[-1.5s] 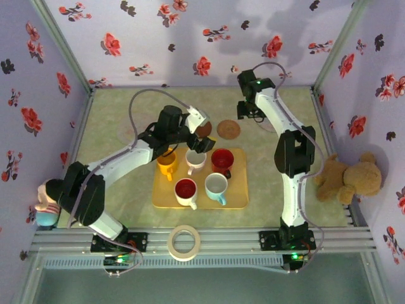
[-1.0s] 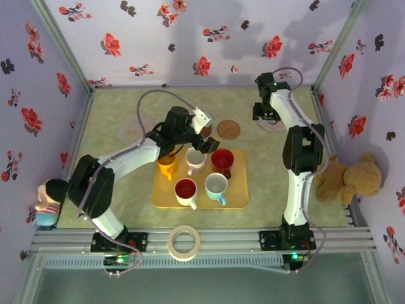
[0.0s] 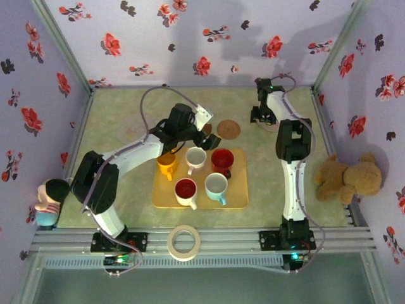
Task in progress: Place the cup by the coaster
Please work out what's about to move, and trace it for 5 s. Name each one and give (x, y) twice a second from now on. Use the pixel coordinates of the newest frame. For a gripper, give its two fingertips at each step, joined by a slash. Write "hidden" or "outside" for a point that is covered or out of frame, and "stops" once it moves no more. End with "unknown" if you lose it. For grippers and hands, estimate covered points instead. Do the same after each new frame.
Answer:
floral patterned coaster: (271, 117) (272, 117) (273, 118) (270, 121) (267, 125) (264, 128) stops
robot's left gripper: (206, 123)/(220, 138) (206, 122)/(221, 136) (206, 122)/(221, 136) (206, 122)/(221, 136) (207, 122)/(221, 137) (207, 123)/(221, 137) (207, 123)/(221, 137) (206, 123)/(221, 138) (205, 122)/(220, 137) (201, 115)/(218, 130) (184, 102)/(205, 115)
robot's right gripper: (255, 123)/(268, 124) (258, 123)/(265, 124) (265, 126)/(267, 126) (268, 126)/(268, 126) (261, 132)/(261, 132) (257, 137)/(257, 137) (256, 138)/(256, 138) (254, 139)/(257, 139) (249, 140)/(258, 139) (247, 133)/(260, 133) (241, 119)/(262, 121)

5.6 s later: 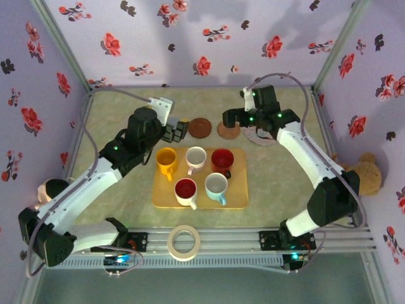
robot's left gripper: (159, 110)/(184, 119) (143, 136)/(169, 142) (143, 161)/(167, 166) (147, 178)/(169, 179) (154, 178)/(173, 178) (156, 176)/(173, 176) (155, 175)/(170, 175) (153, 175)/(169, 176) (158, 175)/(174, 175) (155, 176)/(171, 176) (149, 177)/(165, 179)
robot's right gripper: (226, 118)/(247, 115) (212, 136)/(231, 128) (200, 161)/(215, 146) stops

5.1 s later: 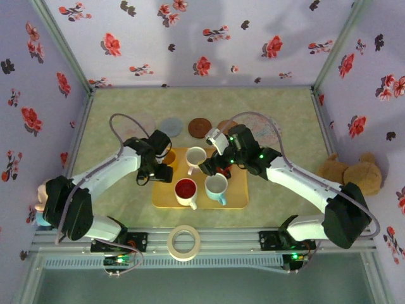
yellow mug: (167, 161) (167, 161) (167, 161) (166, 161) (166, 161) (166, 161) (166, 161) (165, 160) (163, 158) (160, 152) (153, 139)
robot's left gripper: (150, 177)/(167, 179) (158, 174)/(174, 175) (157, 175)/(173, 176) (150, 175)/(166, 177) (154, 177)/(169, 179) (158, 176)/(169, 177) (160, 177)/(167, 178) (161, 177)/(166, 177) (162, 176)/(165, 177) (160, 170)/(163, 171) (157, 155)/(160, 155)
robot's right gripper: (200, 163)/(214, 145) (201, 162)/(214, 145) (201, 162)/(214, 145) (201, 162)/(214, 145) (200, 163)/(212, 145) (199, 164)/(211, 146) (198, 164)/(210, 146) (197, 163)/(209, 146) (197, 163)/(209, 146) (193, 158)/(206, 141) (185, 146)/(197, 131)

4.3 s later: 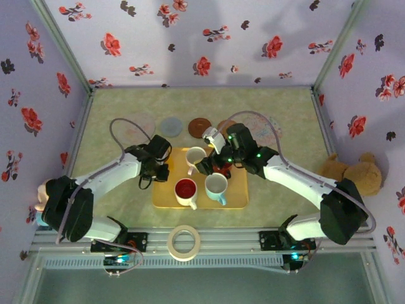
yellow mug: (163, 156) (156, 144) (149, 131) (143, 123) (139, 123) (135, 124) (134, 122) (132, 123) stops
robot's left gripper: (160, 176)/(163, 176) (159, 159)/(163, 159) (149, 146)/(152, 147) (140, 138)/(143, 138) (138, 138)/(141, 138) (134, 139)/(138, 139) (133, 136)/(137, 136) (131, 138)/(134, 138) stops
robot's right gripper: (196, 162)/(208, 145) (187, 151)/(200, 135) (181, 141)/(194, 127) (175, 135)/(190, 124) (166, 133)/(181, 122) stops

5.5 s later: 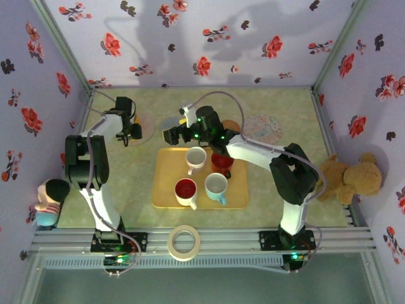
robot's left gripper: (126, 136)/(137, 135) (117, 127)/(135, 124) (116, 122)/(136, 119) (127, 140)/(144, 138) (146, 164)/(156, 163) (158, 181)/(162, 180) (166, 186)/(167, 186) (169, 190)/(170, 189) (170, 189)/(171, 189) (172, 185)/(172, 185) (172, 179)/(173, 179)
robot's right gripper: (164, 132)/(180, 123) (167, 139)/(182, 127) (174, 141)/(188, 126) (186, 158)/(198, 141) (194, 179)/(201, 165) (197, 188)/(199, 184) (201, 196)/(201, 195) (202, 201)/(202, 200) (200, 204)/(200, 203) (194, 203)/(195, 202) (190, 203)/(190, 203)

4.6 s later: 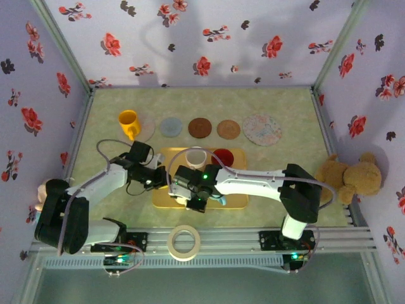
white mug with red interior: (183, 191) (181, 189) (179, 187) (179, 187) (179, 186) stops
robot's left gripper: (172, 184)/(172, 184) (172, 178)/(173, 178) (170, 178)/(170, 177) (168, 181)/(169, 181) (169, 178)/(170, 178) (169, 174)/(170, 173) (163, 171)/(166, 170) (158, 180)/(168, 180) (159, 191)/(175, 194) (163, 193)/(179, 197) (168, 195)/(181, 199)
robot's right gripper: (194, 203)/(194, 202) (189, 203)/(189, 203) (187, 198)/(188, 198) (193, 194)/(193, 193) (193, 195)/(193, 195) (189, 196)/(189, 196) (185, 189)/(185, 187) (192, 190)/(197, 179) (199, 190)/(213, 171) (206, 184)/(222, 168) (205, 182)/(221, 166)

